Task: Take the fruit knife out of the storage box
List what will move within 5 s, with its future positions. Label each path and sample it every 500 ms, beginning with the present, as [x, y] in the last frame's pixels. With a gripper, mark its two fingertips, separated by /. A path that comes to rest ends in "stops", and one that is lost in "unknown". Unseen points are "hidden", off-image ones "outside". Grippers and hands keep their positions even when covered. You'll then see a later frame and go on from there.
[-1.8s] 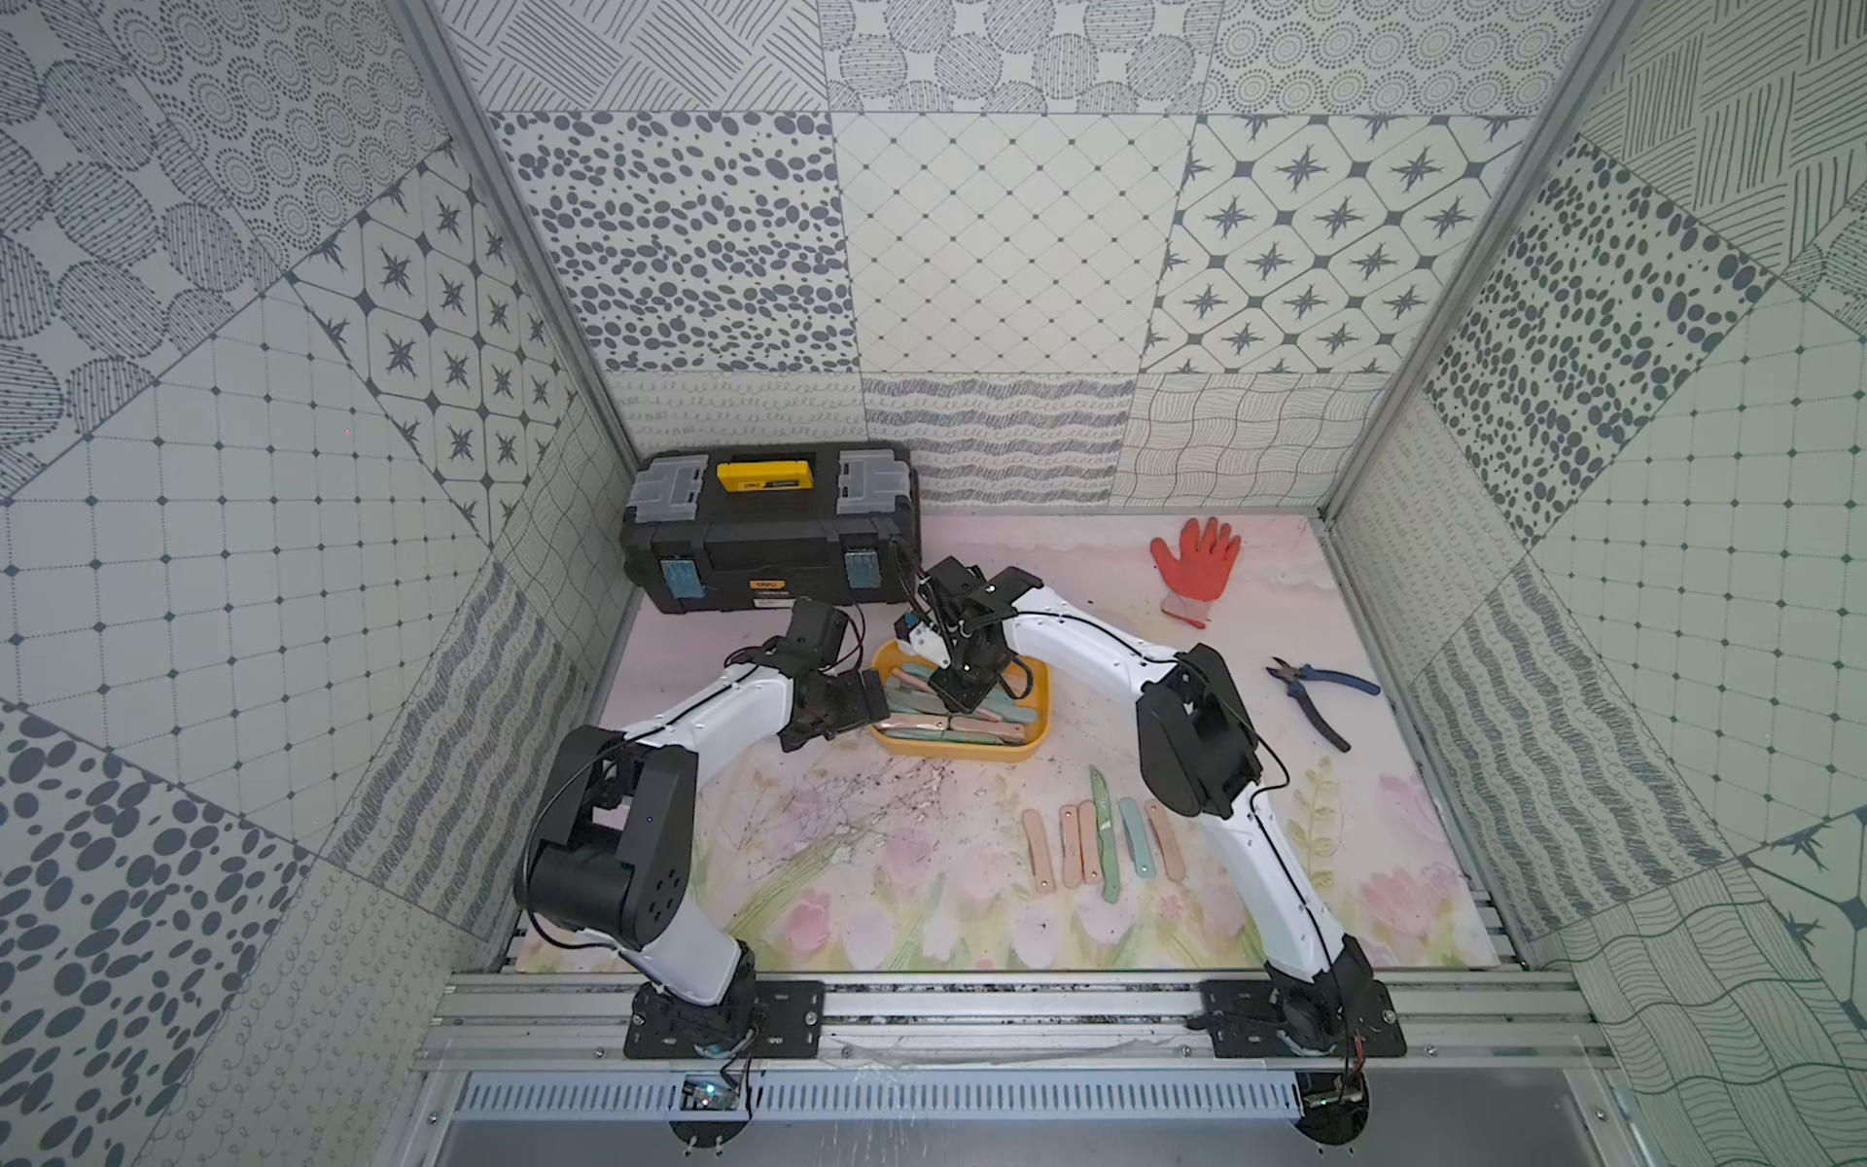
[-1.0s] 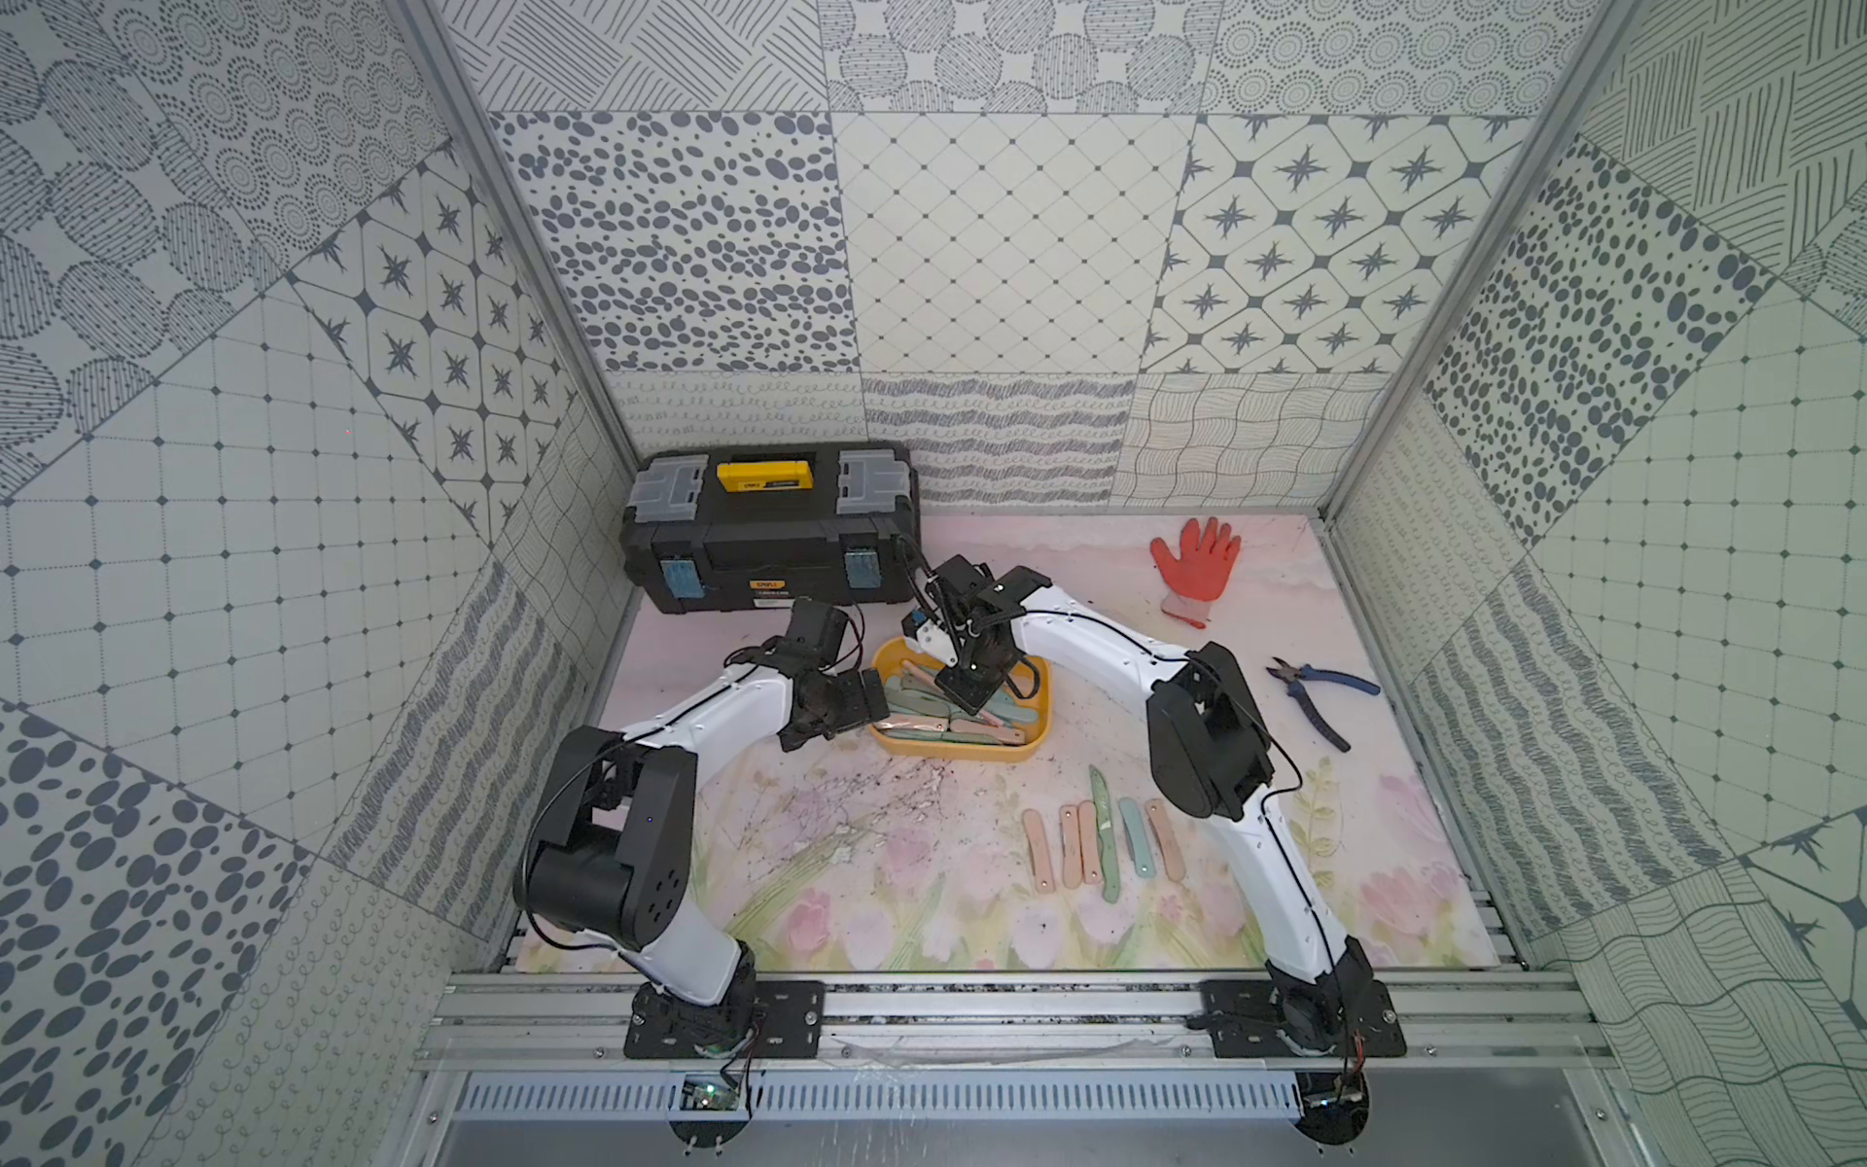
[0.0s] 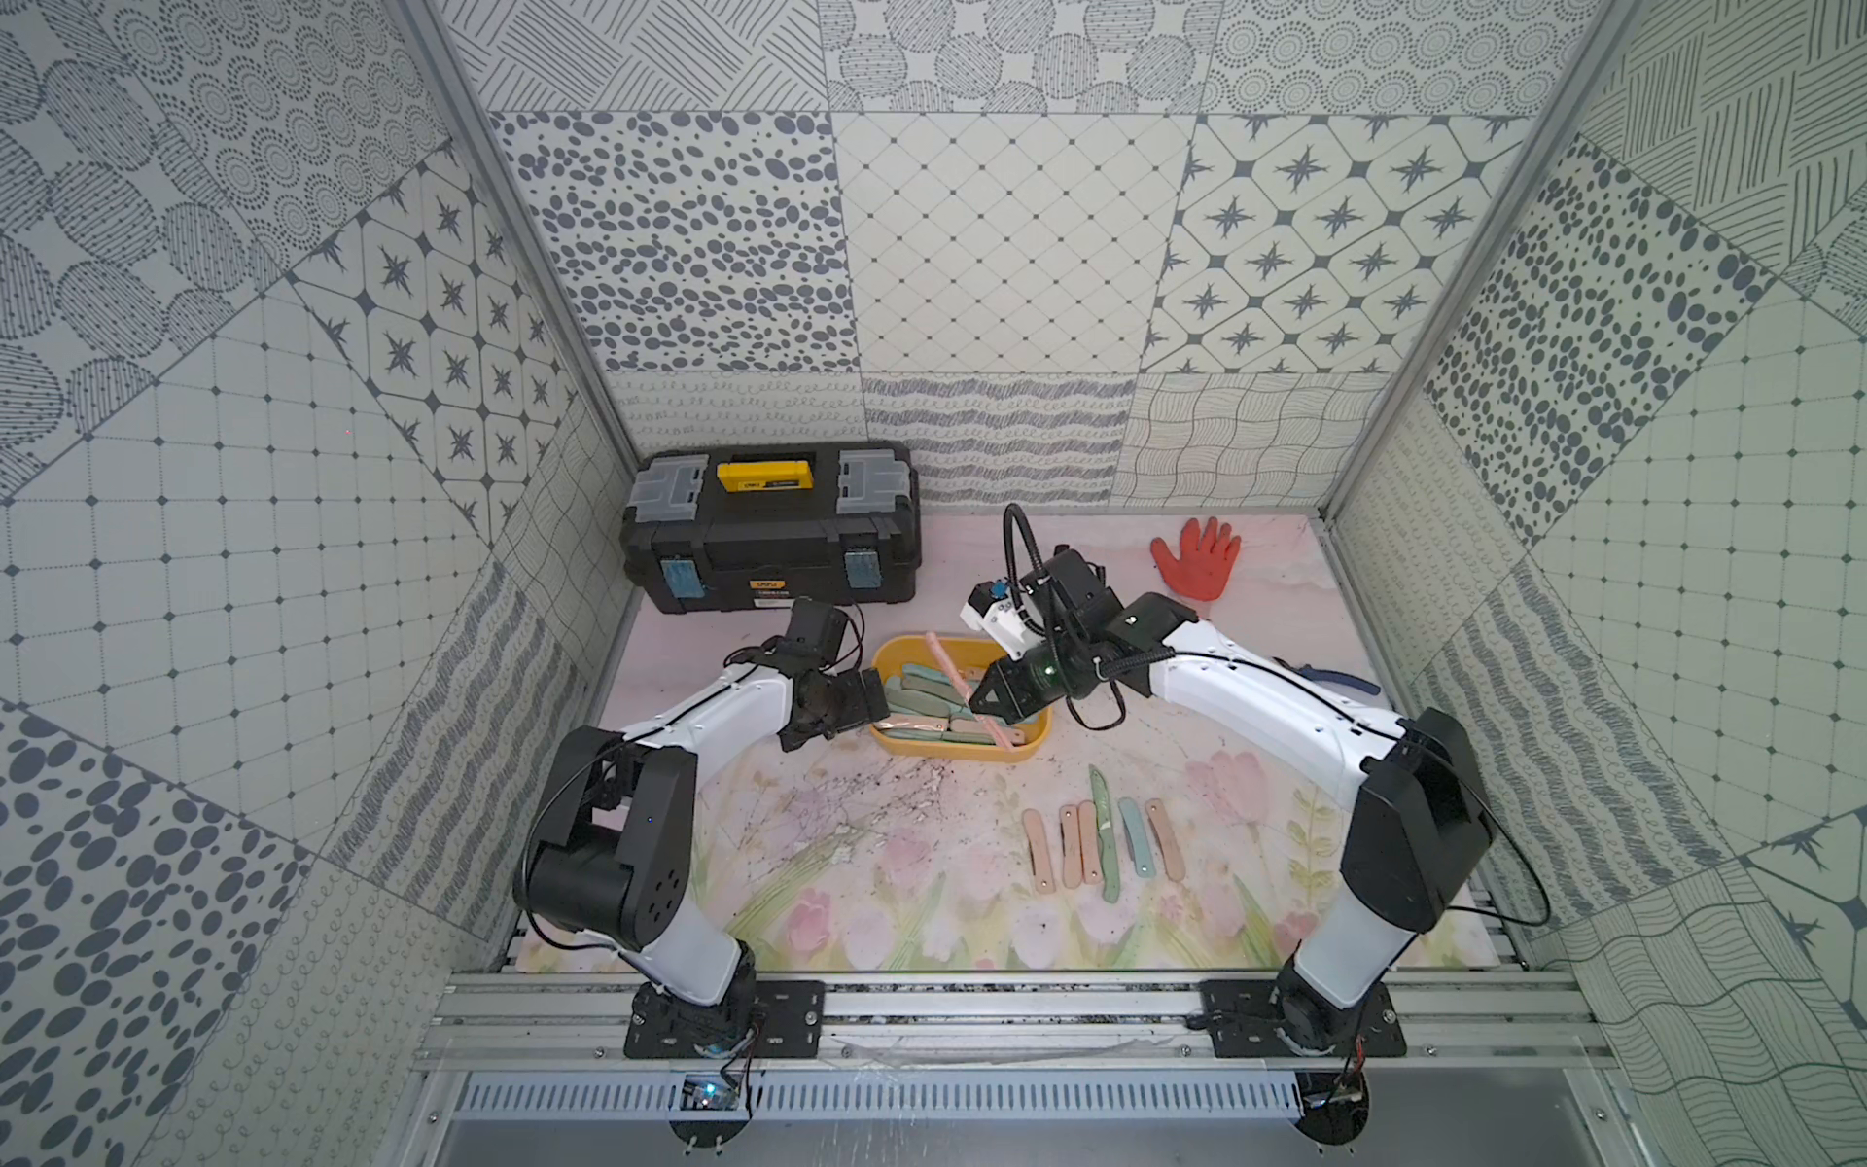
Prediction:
long pink fruit knife: [971, 691] [990, 770] [1009, 849] stops
robot's right gripper: [970, 706]/[973, 705] [1008, 815]/[1010, 815] [1002, 867]/[1004, 867] [1006, 864]/[1009, 864] [1012, 869]/[1023, 872] [1012, 859]/[1032, 864] [1002, 744]/[1024, 742] [983, 668]/[1004, 656] [938, 684]/[955, 667] [936, 711]/[955, 691] [932, 717]/[953, 693]

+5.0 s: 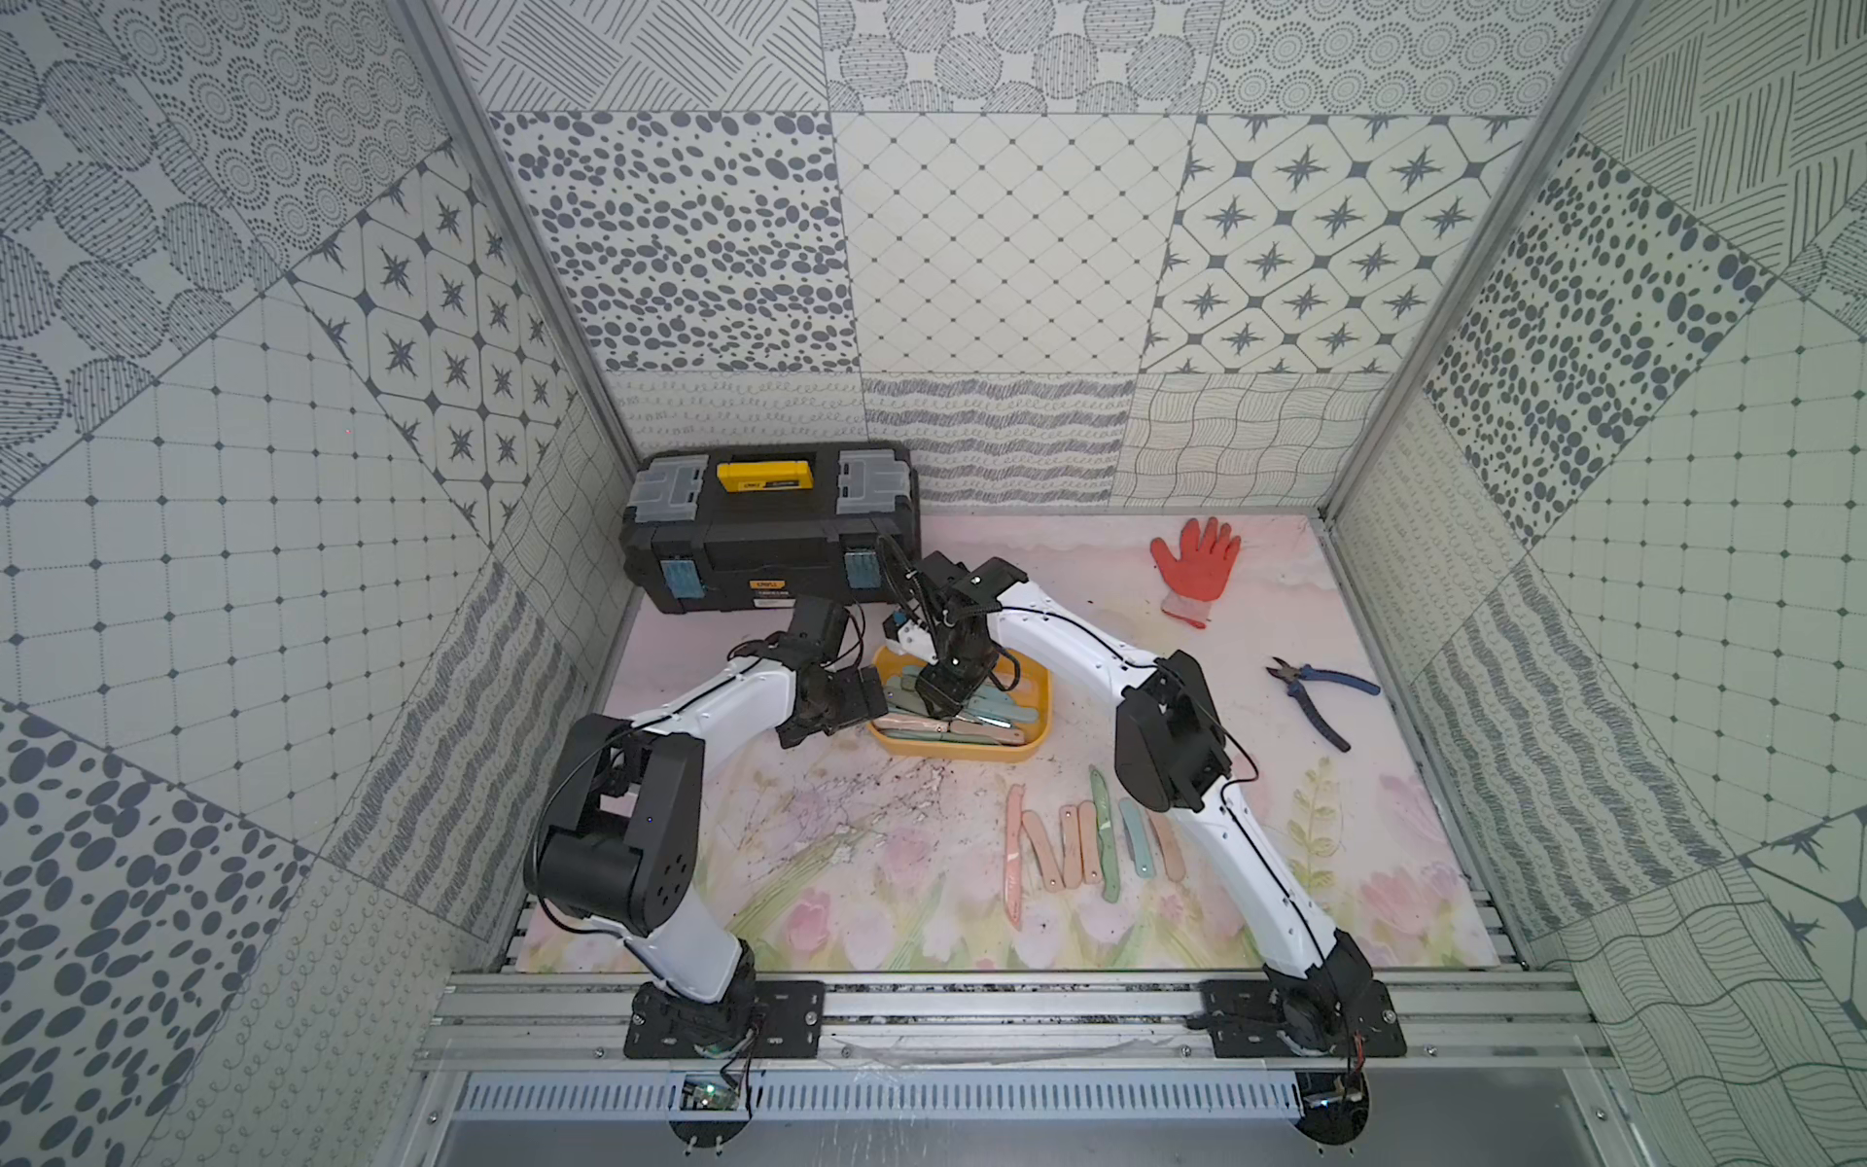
robot's right gripper: [932, 717]/[953, 693] [934, 731]/[955, 705] [930, 743]/[953, 712] [939, 732]/[955, 712] [947, 724]/[953, 718] [939, 720]/[951, 706] [906, 701]/[922, 683] [899, 716]/[914, 698] stops

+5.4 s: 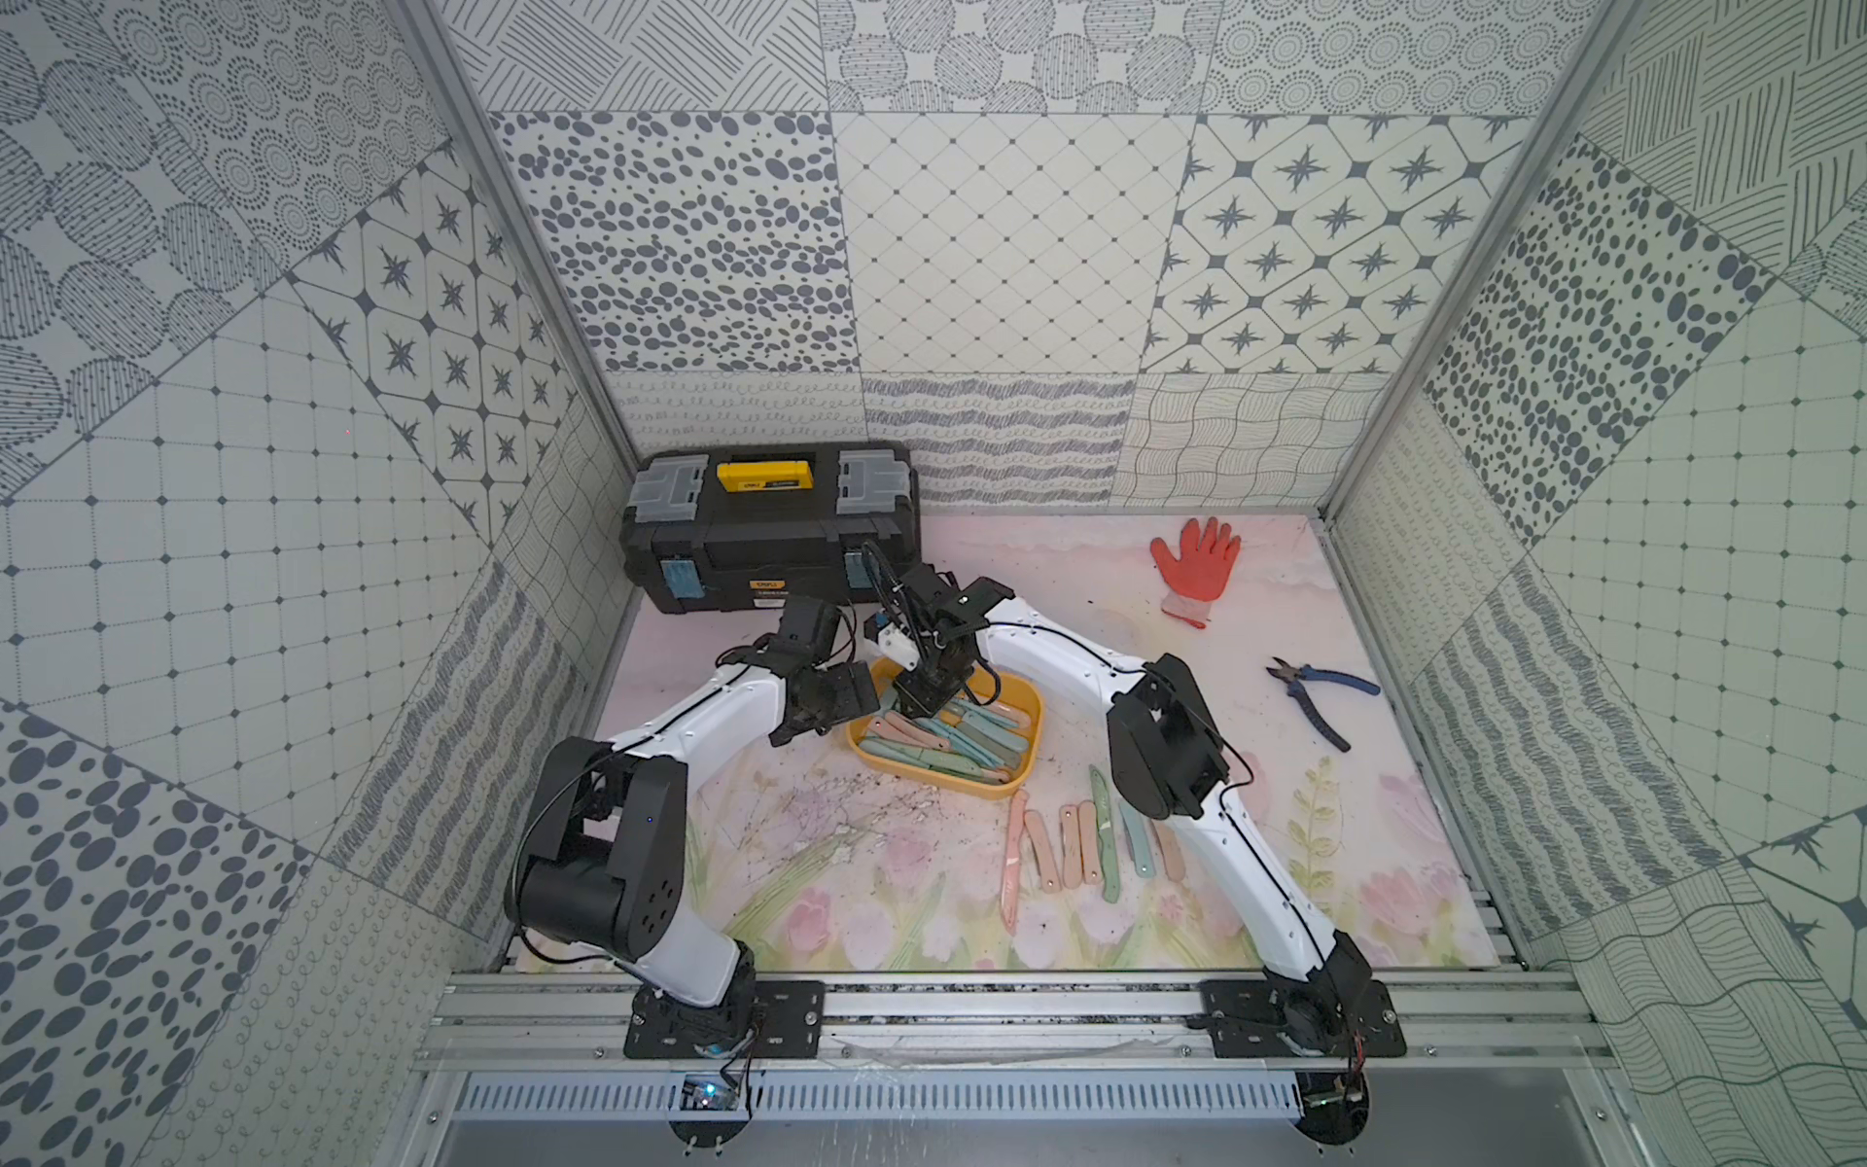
olive folding knife: [913, 703] [913, 701] [913, 700] [914, 700] [916, 699] [916, 693] [916, 687] [939, 667] [1027, 675] [1063, 705] [1068, 721]
robot's right gripper: [906, 713]/[915, 705] [905, 698]/[913, 690] [902, 686]/[911, 679] [910, 703]/[919, 696] [911, 707]/[923, 698] [914, 700]/[919, 697] [913, 697]/[917, 694] [924, 675]/[929, 672] [1027, 676]/[1032, 676] [1069, 712]/[1074, 713] [1067, 729]/[1072, 731]

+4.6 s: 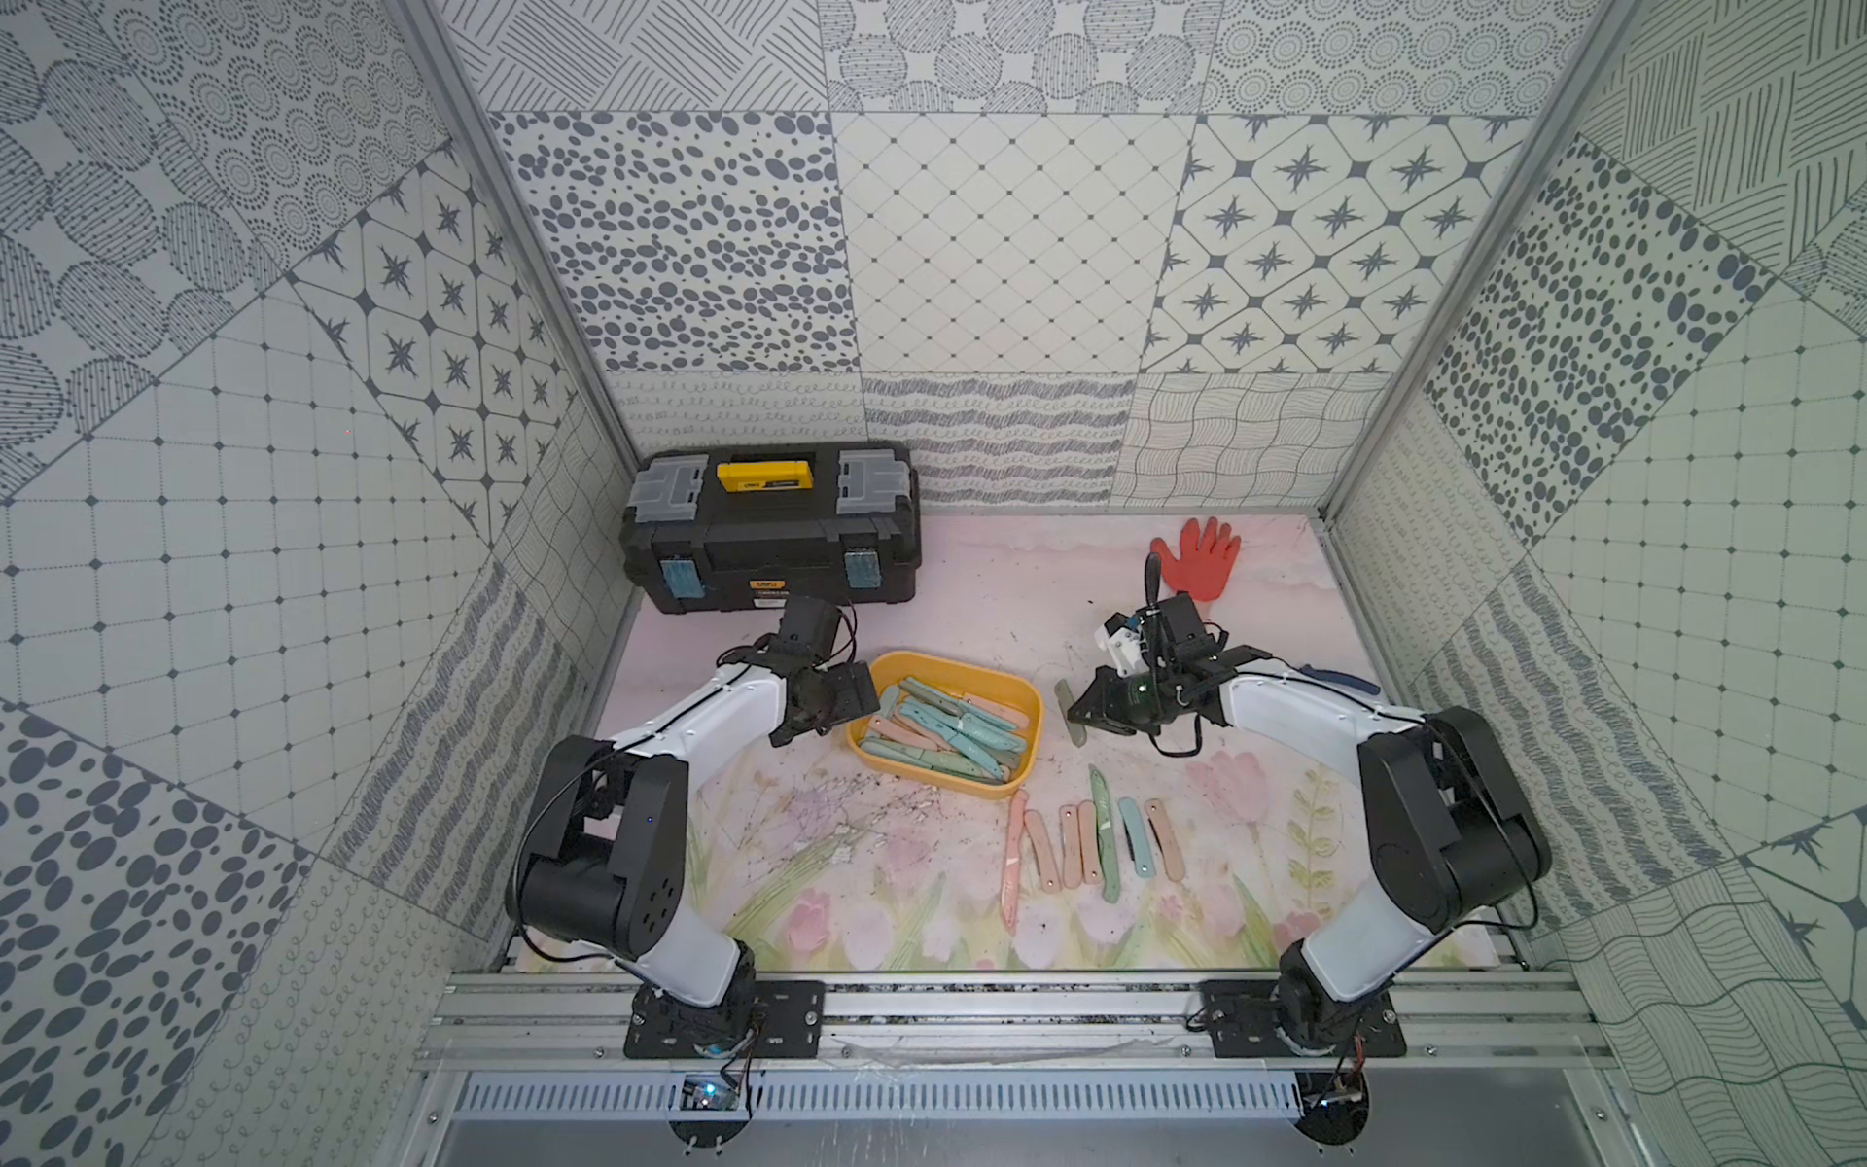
robot's right gripper: [1069, 716]/[1074, 718] [1067, 727]/[1071, 729] [1068, 725]/[1082, 733] [1081, 722]/[1102, 730] [1056, 721]/[1079, 722] [1043, 740]/[1067, 740] [1025, 696]/[1049, 696] [1019, 678]/[1043, 679] stops

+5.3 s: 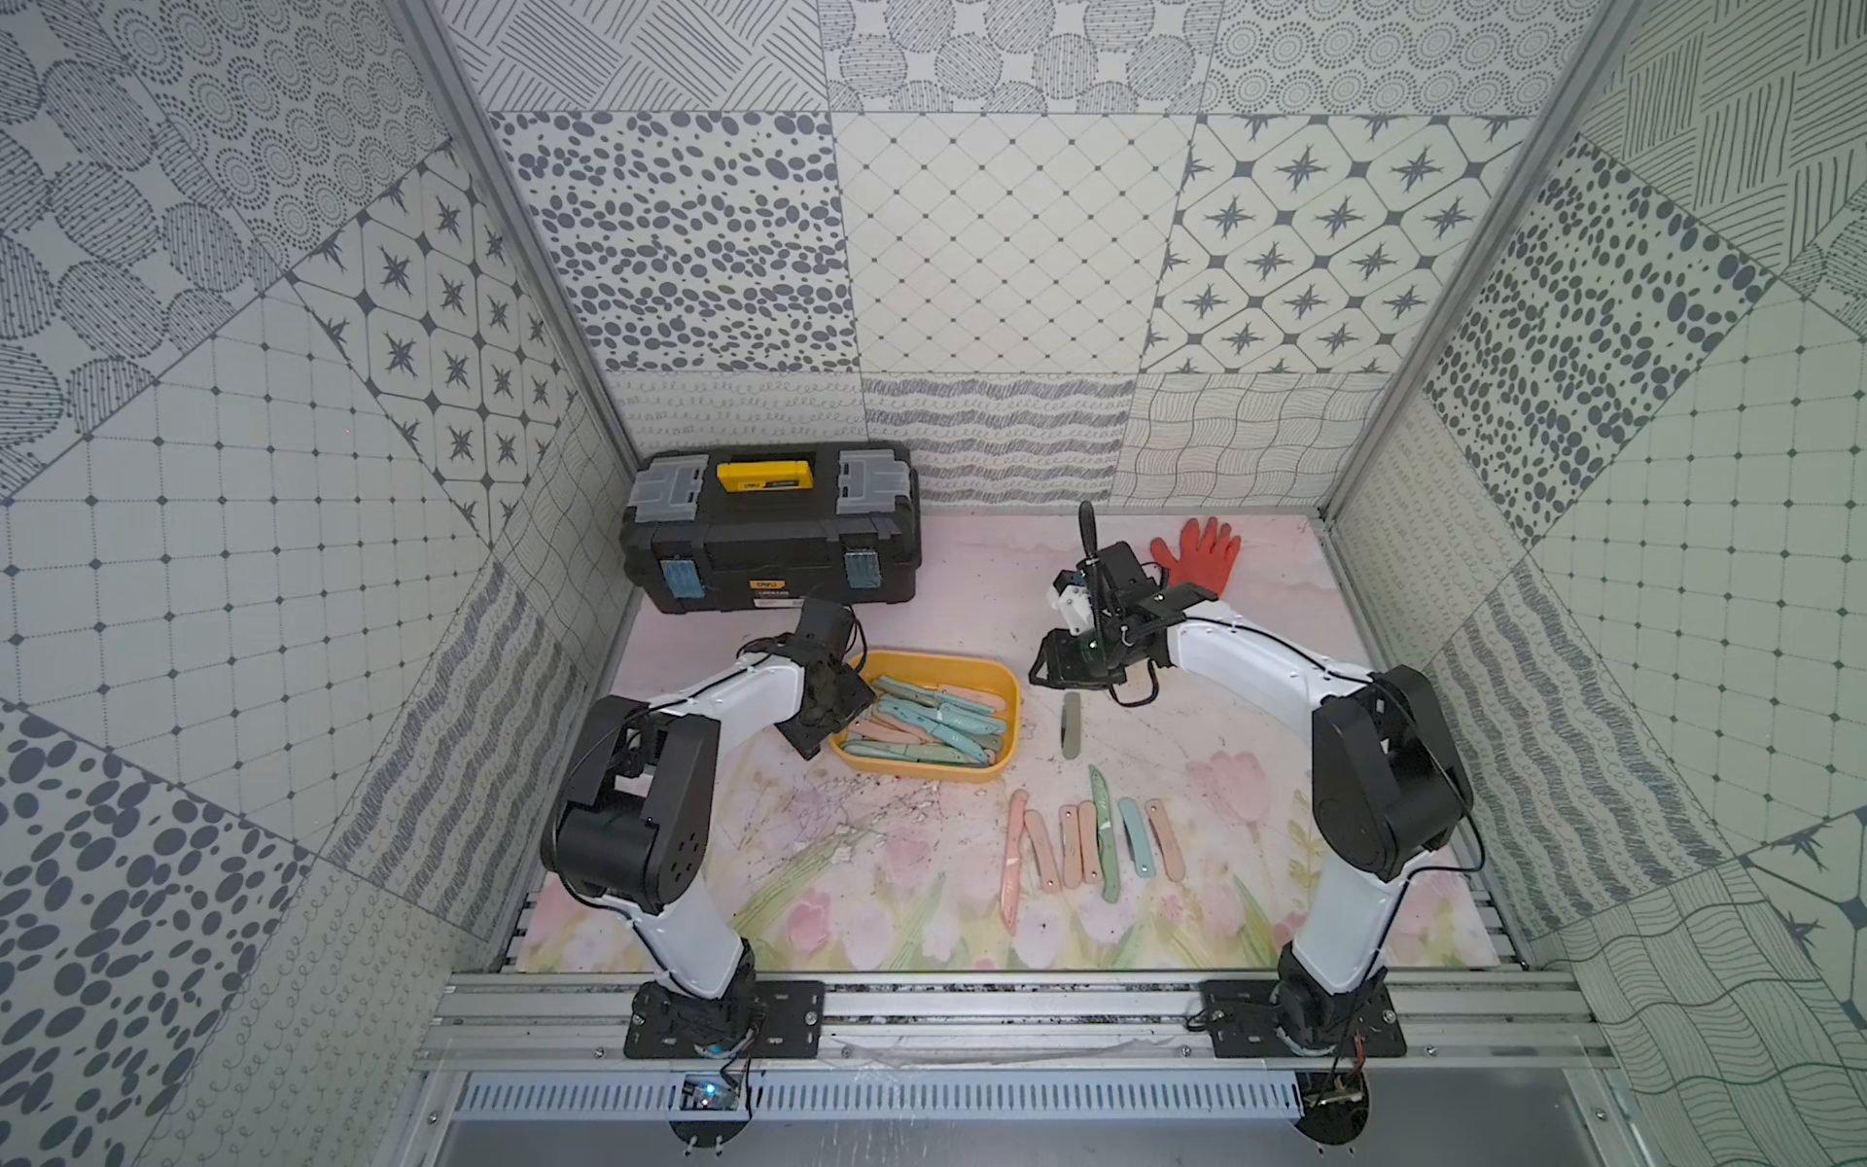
robot's left gripper: [822, 735]/[861, 700] [840, 725]/[867, 685] [856, 722]/[879, 680] [862, 725]/[897, 677] [845, 722]/[895, 688] [807, 723]/[864, 695] stops
robot's right gripper: [1031, 679]/[1054, 679] [1030, 680]/[1054, 682] [1034, 666]/[1058, 666] [979, 669]/[1005, 655] [951, 690]/[973, 671] [944, 717]/[963, 695] [942, 714]/[962, 691] [948, 709]/[958, 698] [949, 711]/[955, 704] [942, 698]/[949, 691] [944, 683]/[951, 676]

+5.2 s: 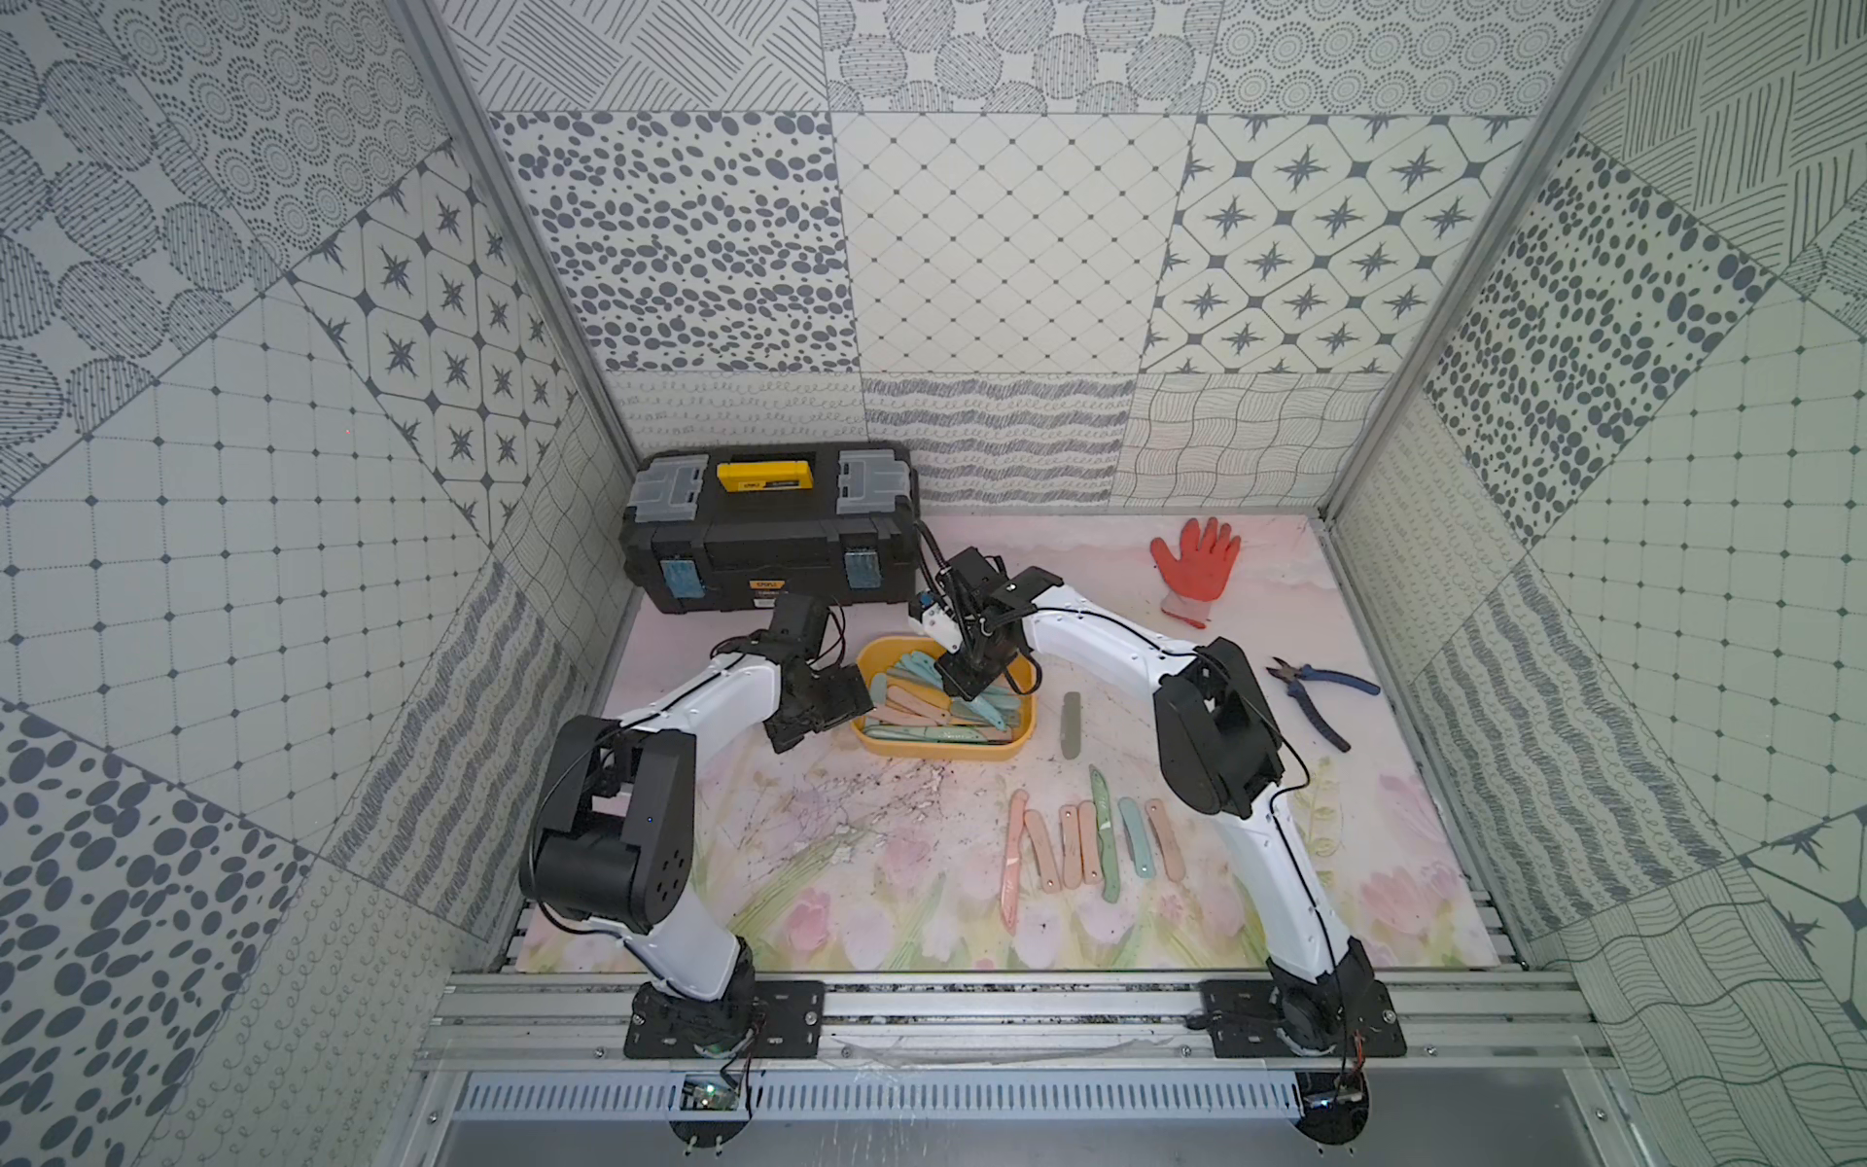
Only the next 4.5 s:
long teal fruit knife: [957, 691] [957, 692] [959, 695] [957, 697] [957, 697] [957, 695] [966, 655] [1068, 642] [1109, 694] [1097, 700]
robot's right gripper: [947, 692]/[954, 685] [946, 696]/[955, 688] [948, 705]/[964, 692] [951, 705]/[966, 694] [953, 708]/[964, 699] [954, 708]/[962, 702] [955, 658]/[964, 653] [1059, 641]/[1069, 640] [1099, 693]/[1110, 694] [1087, 700]/[1097, 702]

